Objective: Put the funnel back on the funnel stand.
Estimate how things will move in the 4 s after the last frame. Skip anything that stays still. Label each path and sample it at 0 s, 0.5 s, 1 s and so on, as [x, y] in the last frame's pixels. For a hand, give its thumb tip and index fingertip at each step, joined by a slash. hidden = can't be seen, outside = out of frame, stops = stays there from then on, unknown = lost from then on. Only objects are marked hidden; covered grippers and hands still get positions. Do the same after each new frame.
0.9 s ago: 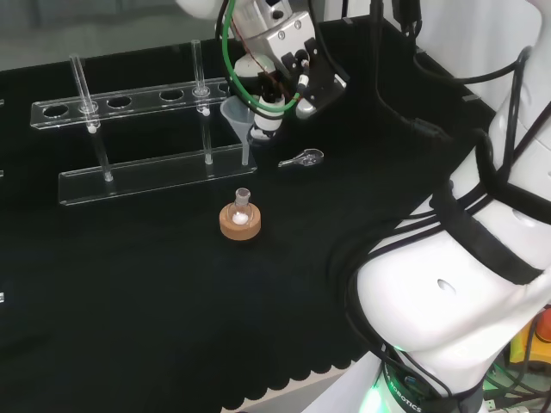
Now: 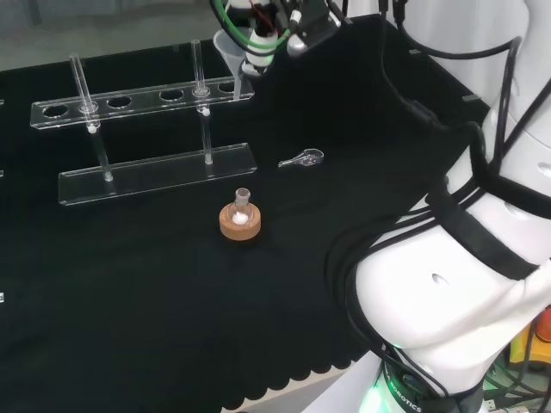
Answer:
translucent plastic funnel: [235, 53] [232, 47] [229, 40] [228, 45] [229, 57] [229, 68] [228, 77] stops
robot hand: [246, 74]/[244, 46] [242, 68]/[241, 41] [238, 61]/[237, 35] [237, 65]/[237, 39] [239, 75]/[238, 49] [236, 83]/[241, 52] [231, 88]/[245, 50] [239, 83]/[262, 51] [257, 76]/[284, 53]

